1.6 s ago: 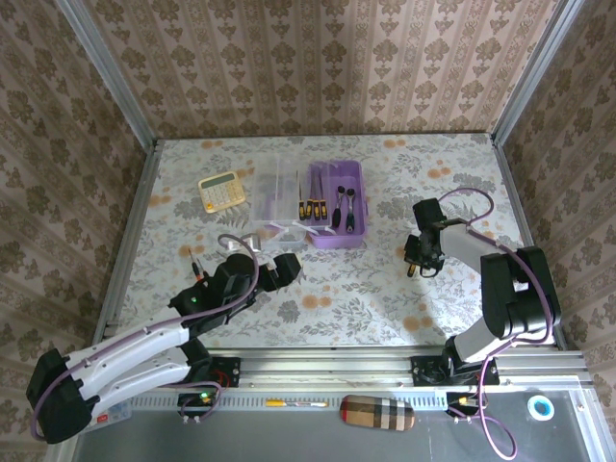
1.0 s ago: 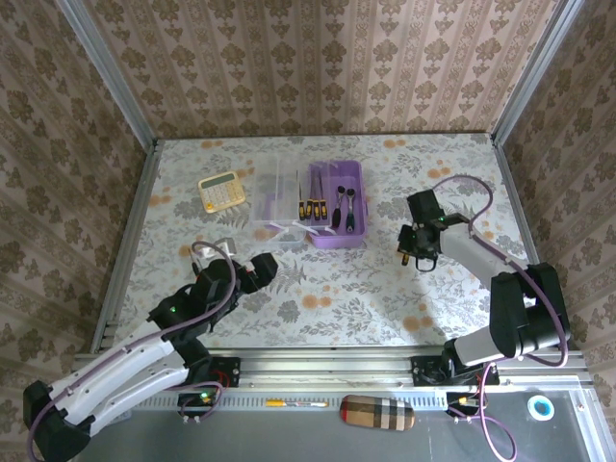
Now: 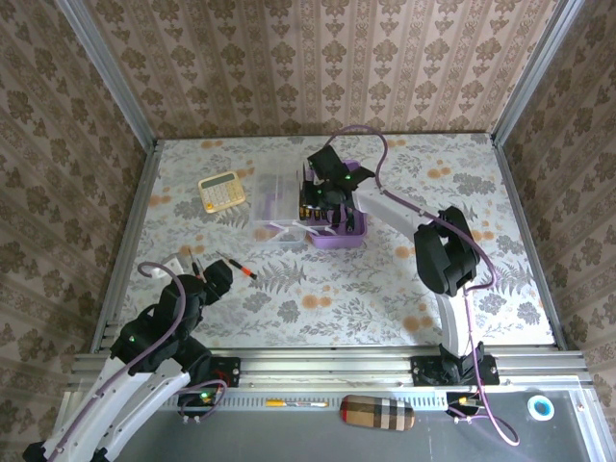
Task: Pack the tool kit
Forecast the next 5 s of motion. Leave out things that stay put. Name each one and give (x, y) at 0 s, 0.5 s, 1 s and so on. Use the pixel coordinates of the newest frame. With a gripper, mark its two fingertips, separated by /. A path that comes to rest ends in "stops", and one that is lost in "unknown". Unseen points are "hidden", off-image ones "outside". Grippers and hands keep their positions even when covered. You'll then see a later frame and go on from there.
robot's left gripper: (192, 283)/(221, 265) (193, 284)/(223, 266) (192, 282)/(223, 263) (173, 269)/(203, 247) (181, 275)/(200, 262) (184, 283)/(195, 274) (188, 277)/(199, 270) (189, 277)/(198, 270) (190, 276)/(195, 273) (189, 276)/(194, 273) (187, 271)/(189, 270)
robot's right gripper: (305, 201)/(309, 202) (301, 198)/(311, 200) (312, 194)/(323, 196) (338, 231)/(354, 232) (336, 237)/(350, 237) (336, 239)/(349, 239) (337, 240)/(349, 240) (337, 240)/(349, 240) (337, 240)/(349, 240) (332, 245)/(346, 245) (325, 245)/(339, 244)

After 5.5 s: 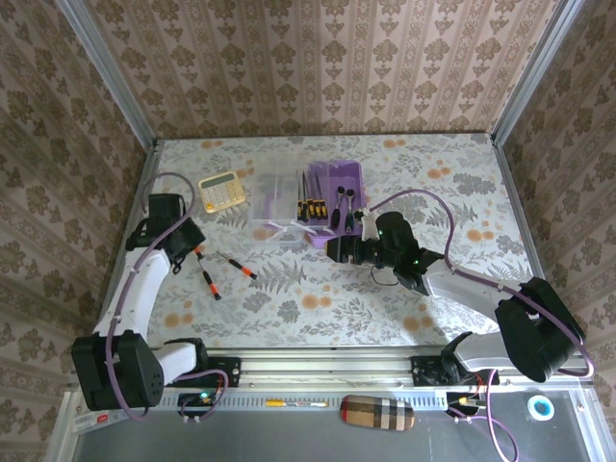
orange and black screwdriver: (191, 239) (237, 210) (282, 186) (304, 188) (305, 188) (295, 190) (290, 192) (292, 195) stops
robot's left gripper: (189, 241)/(191, 239) (231, 204)/(233, 204) (282, 185)/(285, 185) (306, 190)/(309, 190) (306, 192)/(308, 192) (284, 189)/(286, 189) (289, 194)/(293, 194) (288, 198)/(296, 197) (286, 197)/(300, 196) (235, 186)/(266, 182) (187, 266)/(216, 251)
robot's right gripper: (325, 245)/(340, 243) (327, 244)/(342, 242) (341, 236)/(358, 237) (345, 234)/(362, 235) (346, 234)/(363, 236) (346, 234)/(363, 236) (346, 234)/(363, 236) (346, 234)/(363, 236) (346, 235)/(363, 236) (345, 236)/(363, 237) (342, 239)/(360, 240)

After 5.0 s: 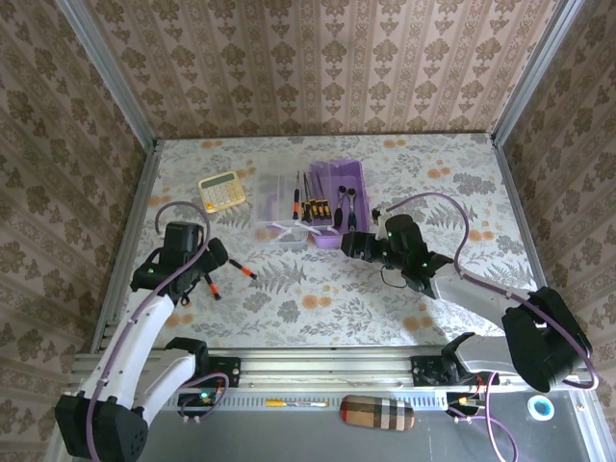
orange and black screwdriver: (209, 279) (209, 279) (206, 280) (203, 271) (203, 256) (215, 231) (247, 208) (287, 191) (290, 194) stops
robot's left gripper: (187, 266)/(216, 251) (198, 288)/(210, 279) (203, 284)/(209, 279) (203, 270)/(206, 267) (200, 259)/(203, 257) (212, 234)/(215, 232) (249, 204)/(253, 203) (286, 192)/(289, 192) (292, 197)/(295, 197) (288, 198)/(297, 199) (284, 197)/(300, 197)

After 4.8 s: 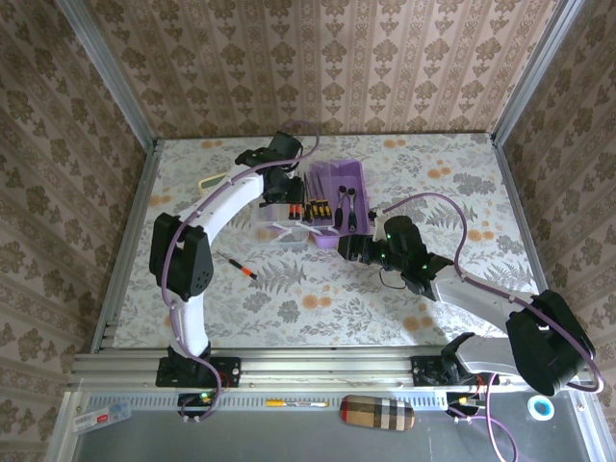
orange and black screwdriver: (237, 266) (237, 266) (237, 266) (237, 266) (237, 266) (237, 266) (237, 266) (237, 266) (236, 266) (232, 257) (234, 237)
robot's left gripper: (287, 199)/(298, 199) (272, 179)/(292, 180) (223, 249)/(243, 241) (228, 263)/(244, 254) (227, 269)/(240, 260) (223, 268)/(232, 262) (223, 268)/(234, 260) (231, 271)/(242, 262) (233, 268)/(238, 264) (234, 267)/(236, 266) (227, 236)/(229, 235)
robot's right gripper: (339, 241)/(356, 241) (339, 241)/(356, 241) (337, 243)/(354, 243) (336, 244)/(353, 243) (314, 260)/(328, 255) (313, 260)/(327, 255) (314, 260)/(328, 255) (314, 260)/(329, 254) (315, 260)/(330, 254) (318, 253)/(334, 247) (319, 251)/(336, 245)

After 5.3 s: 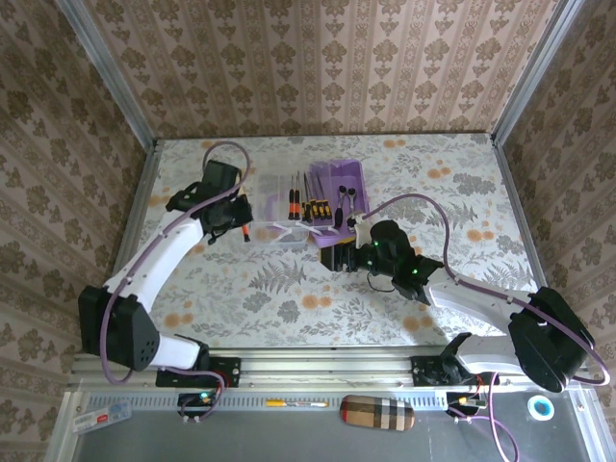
orange and black screwdriver: (242, 219) (269, 200) (276, 199) (283, 197) stops
robot's left gripper: (240, 217)/(243, 216) (267, 197)/(270, 196) (278, 192)/(281, 192) (283, 196)/(285, 196) (286, 195)/(288, 195) (283, 196)/(290, 196) (283, 194)/(290, 194) (218, 195)/(239, 190) (187, 211)/(213, 196) (208, 219)/(231, 202) (224, 247)/(242, 236)
robot's right gripper: (320, 250)/(337, 244) (323, 249)/(340, 243) (324, 250)/(342, 244) (324, 250)/(342, 244) (324, 250)/(342, 245) (324, 250)/(342, 245) (324, 250)/(342, 245) (327, 248)/(346, 243) (344, 240)/(367, 237) (355, 212)/(381, 216) (360, 223)/(382, 228)

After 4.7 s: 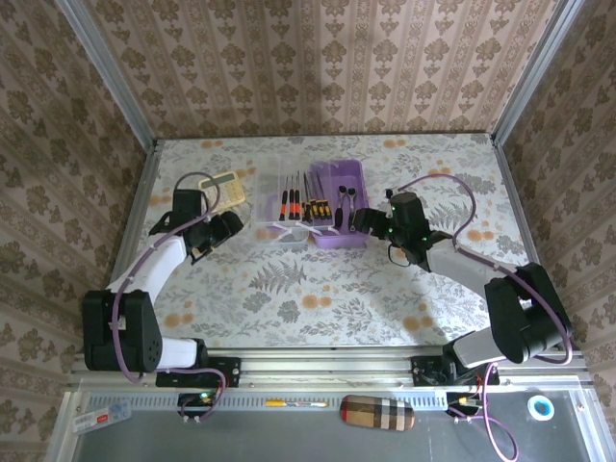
purple toolbox with clear lid: (312, 203) (312, 203) (312, 203) (312, 203) (310, 203) (309, 202) (312, 204) (318, 207) (323, 206) stops
yellow and black handled file: (307, 196) (307, 196) (307, 196) (307, 196) (308, 196) (308, 195) (317, 197) (328, 200) (333, 201) hidden hidden
orange and black screwdriver: (297, 195) (297, 195) (297, 195) (297, 195) (299, 194) (300, 193) (310, 195) (322, 196) (334, 201) (342, 208) (340, 211)
orange and black screwdriver: (292, 196) (292, 196) (292, 196) (292, 196) (293, 195) (295, 193) (305, 195) (317, 196) (329, 201) (336, 208) (334, 210)
orange and black screwdriver: (285, 198) (285, 198) (285, 198) (285, 198) (286, 196) (287, 194) (297, 195) (309, 196) (321, 201) (330, 207) (328, 209)
robot's left gripper: (220, 240)/(238, 226) (229, 248)/(247, 238) (237, 246)/(253, 239) (252, 234)/(257, 232) (252, 229)/(254, 229) (248, 223)/(249, 223) (249, 211)/(251, 211) (261, 206)/(262, 206) (293, 196)/(300, 197) (330, 207)/(339, 207) (306, 192)/(327, 195)
robot's right gripper: (358, 216)/(382, 221) (360, 221)/(382, 227) (363, 219)/(383, 226) (365, 218)/(384, 225) (370, 217)/(386, 224) (368, 223)/(382, 230) (361, 222)/(375, 229) (361, 222)/(374, 229) (361, 222)/(374, 229) (352, 223)/(365, 229) (351, 223)/(364, 230)

